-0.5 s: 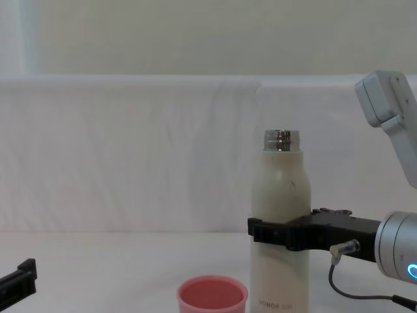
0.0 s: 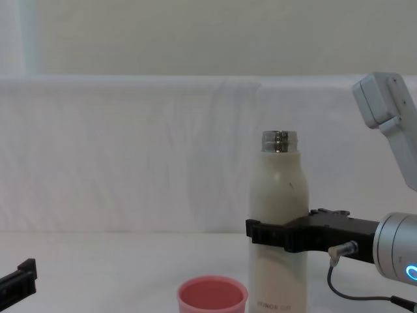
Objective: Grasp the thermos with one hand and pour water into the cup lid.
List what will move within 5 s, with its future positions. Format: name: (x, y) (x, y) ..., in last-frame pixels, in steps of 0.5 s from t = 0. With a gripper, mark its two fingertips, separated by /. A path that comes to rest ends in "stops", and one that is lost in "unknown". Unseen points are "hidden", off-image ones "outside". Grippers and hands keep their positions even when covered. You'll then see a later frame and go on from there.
robot's right gripper: (247, 223)/(291, 215) (246, 225)/(290, 216) (245, 227)/(291, 217) (245, 226)/(291, 217) (247, 224)/(293, 214) (260, 226)/(307, 216) (263, 229)/(311, 219) (274, 232)/(323, 223) (272, 236)/(323, 224) (242, 245)/(296, 231) (235, 246)/(289, 233)

